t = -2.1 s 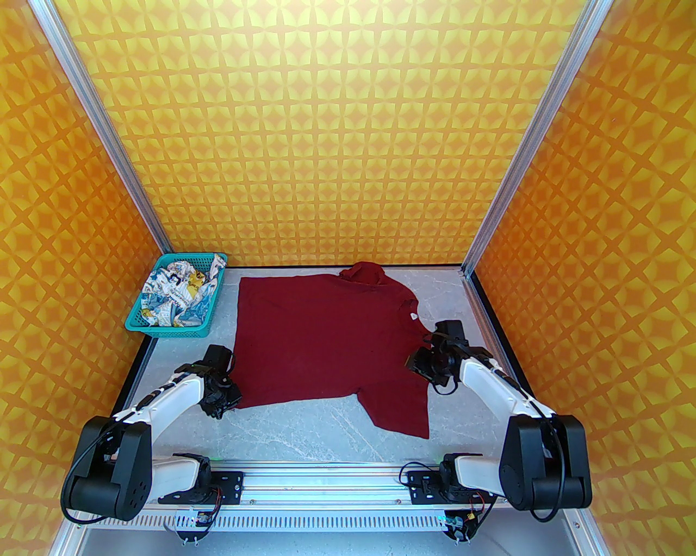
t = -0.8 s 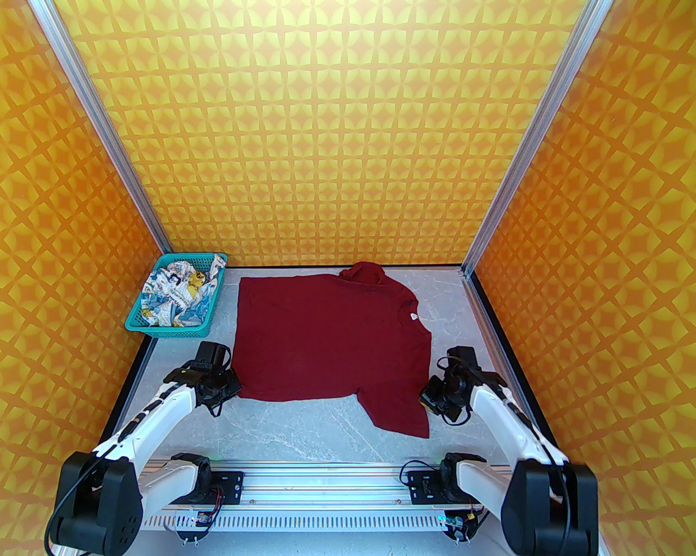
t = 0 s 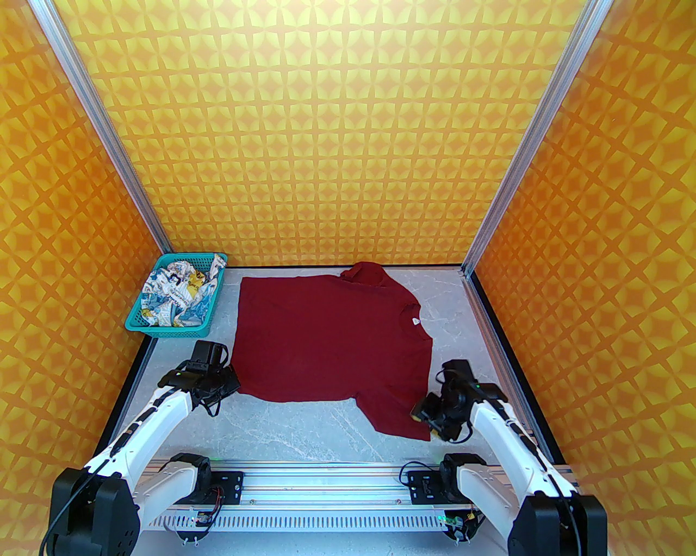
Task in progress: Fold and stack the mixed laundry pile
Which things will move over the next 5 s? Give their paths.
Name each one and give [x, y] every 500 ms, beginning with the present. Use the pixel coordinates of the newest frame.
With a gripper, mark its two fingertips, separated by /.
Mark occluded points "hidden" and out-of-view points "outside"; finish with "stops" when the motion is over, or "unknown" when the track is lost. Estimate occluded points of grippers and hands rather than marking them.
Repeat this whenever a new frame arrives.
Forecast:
dark red t-shirt: [337, 344] [336, 343] [335, 342] [333, 340] [331, 334] [331, 325] [329, 322] stops
left gripper: [239, 386]/[236, 391] [238, 385]/[235, 390] [236, 384]/[233, 390] [235, 383]/[231, 388] [234, 377]/[231, 382] [237, 362]/[234, 367] [239, 356]/[235, 362] [240, 352]/[236, 358] [241, 348]/[237, 356] [242, 345]/[237, 354] [250, 350]/[244, 359]
right gripper: [412, 414]/[432, 432] [406, 416]/[424, 434] [407, 417]/[416, 427] [410, 404]/[415, 410] [407, 370]/[411, 375] [400, 337]/[405, 341] [392, 319]/[396, 323] [387, 313]/[394, 319] [385, 314]/[396, 324] [383, 316]/[399, 329] [378, 327]/[393, 340]

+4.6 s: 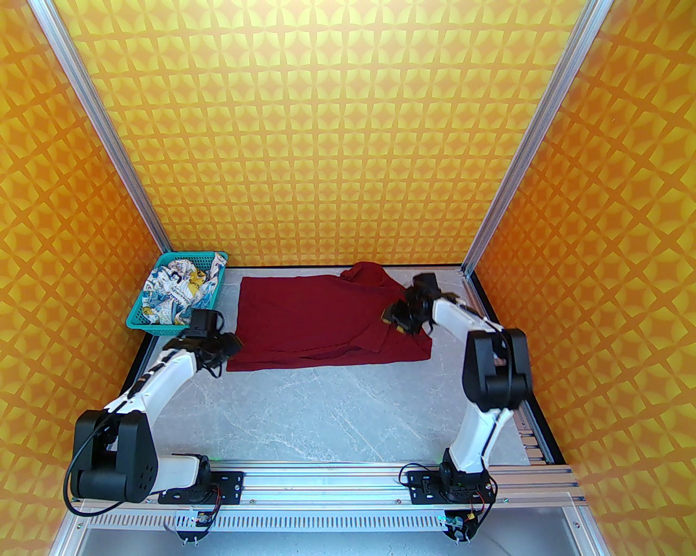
left gripper: [242, 344]/[237, 354] [251, 352]/[245, 361] [257, 356]/[250, 365] [257, 356]/[250, 365] [259, 353]/[253, 361] [261, 349]/[256, 356] [263, 345]/[259, 351] [260, 342]/[256, 347] stops
right gripper: [383, 316]/[399, 330] [377, 330]/[392, 343] [372, 340]/[386, 351] [371, 342]/[383, 353] [370, 333]/[383, 345] [369, 322]/[384, 335] [369, 312]/[384, 325] [412, 339]/[428, 354] [414, 347]/[433, 364] [417, 348]/[435, 363] [420, 346]/[436, 359]

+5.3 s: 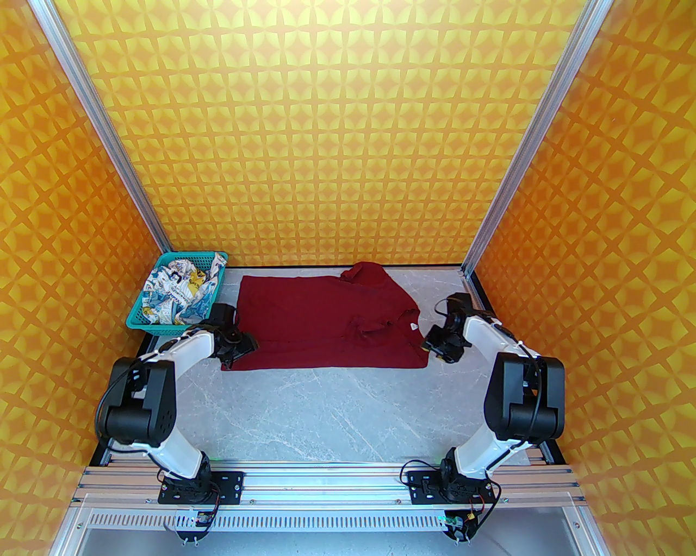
dark red t-shirt: [326, 320] [326, 323] [327, 337] [326, 359] [325, 369] stops
left gripper: [258, 345]/[252, 352] [284, 330]/[279, 335] [281, 345]/[275, 351] [282, 346]/[277, 352] [279, 348]/[274, 353] [272, 329]/[266, 334] [266, 313]/[258, 318] [262, 307]/[250, 312] [257, 301]/[243, 306] [253, 303]/[237, 307] [247, 308]/[235, 311]
right gripper: [422, 345]/[437, 356] [377, 336]/[394, 346] [380, 348]/[395, 359] [383, 346]/[397, 356] [391, 347]/[407, 357] [392, 328]/[408, 337] [389, 310]/[403, 318] [388, 303]/[400, 310] [387, 295]/[398, 301] [384, 298]/[395, 303] [383, 304]/[394, 308]

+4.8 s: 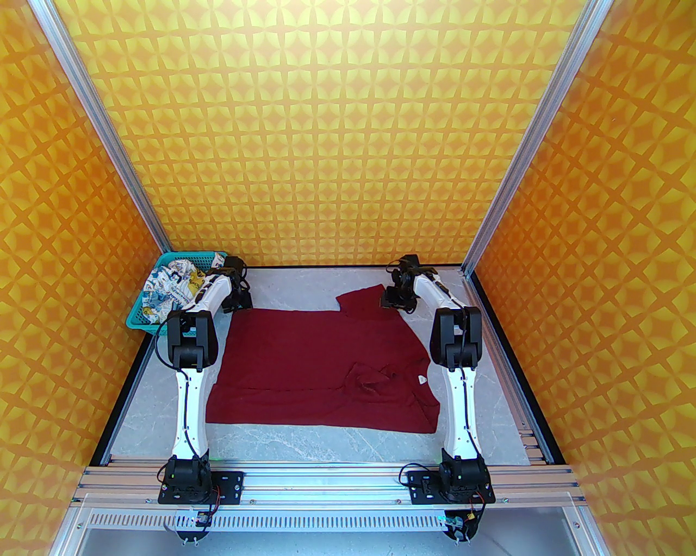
dark red t-shirt: [325, 367] [325, 367] [325, 367] [325, 367] [325, 367] [325, 367] [325, 367] [325, 368] [324, 372] [323, 379] [323, 382]
left gripper: [250, 307]/[234, 311] [242, 308]/[237, 311] [241, 309]/[237, 311] [240, 311]/[236, 313] [240, 311]/[236, 313] [239, 311]/[235, 313] [237, 311]/[233, 314] [235, 315]/[231, 318] [233, 323]/[229, 326] [231, 332]/[227, 335] [233, 332]/[225, 337]
right gripper: [382, 304]/[394, 308] [386, 304]/[394, 307] [387, 303]/[394, 306] [387, 298]/[396, 302] [385, 298]/[395, 303] [386, 300]/[393, 304] [391, 299]/[396, 302] [396, 302]/[400, 305] [402, 312]/[406, 316] [406, 332]/[410, 336] [399, 335]/[408, 341]

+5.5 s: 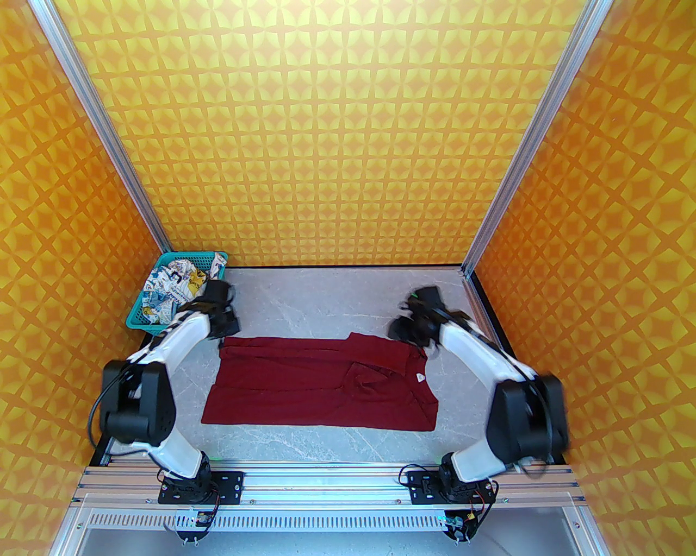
left gripper: [237, 331]/[224, 338] [251, 349]/[235, 354] [249, 353]/[235, 358] [245, 351]/[234, 356] [242, 350]/[234, 353] stops
right gripper: [389, 333]/[403, 342] [348, 334]/[362, 337] [349, 334]/[363, 337] [352, 343]/[363, 345] [355, 352]/[362, 354] [357, 368]/[362, 371] [361, 382]/[367, 385] [371, 346]/[383, 351] [373, 350]/[388, 352] [380, 356]/[388, 357] [381, 354]/[389, 357]

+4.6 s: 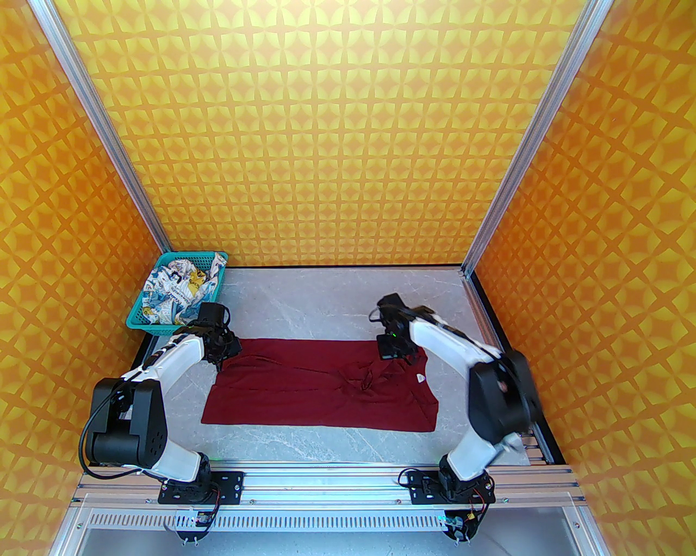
left gripper: [237, 352]/[232, 356] [238, 351]/[232, 356] [238, 351]/[233, 355] [239, 350]/[233, 354] [240, 348]/[234, 352] [240, 346]/[235, 351] [239, 346]/[232, 352] [238, 346]/[230, 352] [238, 344]/[229, 352] [239, 341]/[229, 349] [245, 334]/[233, 343]
right gripper: [382, 357]/[388, 358] [381, 353]/[389, 357] [380, 349]/[390, 355] [380, 357]/[391, 363] [381, 372]/[392, 377] [382, 387]/[394, 392] [386, 373]/[399, 380] [390, 360]/[405, 367] [396, 349]/[410, 357] [403, 341]/[416, 347] [407, 331]/[422, 340]

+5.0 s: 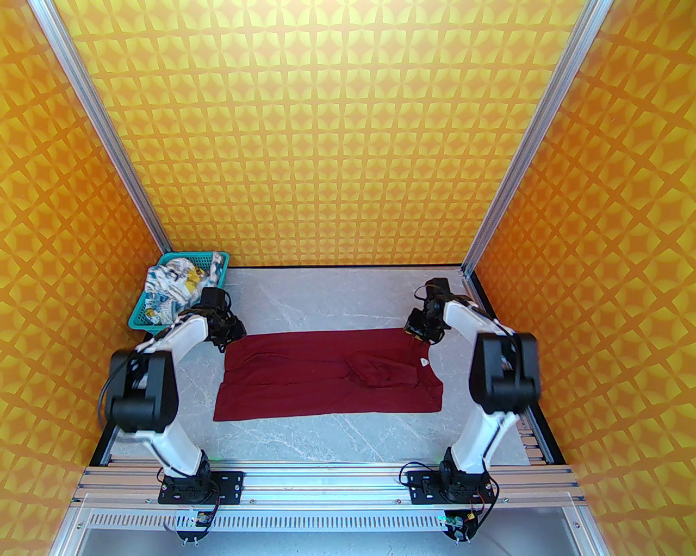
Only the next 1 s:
left gripper: [245, 334]/[233, 343] [253, 344]/[240, 352] [261, 353]/[246, 361]
right gripper: [407, 331]/[422, 340] [397, 338]/[413, 346] [388, 344]/[405, 353]

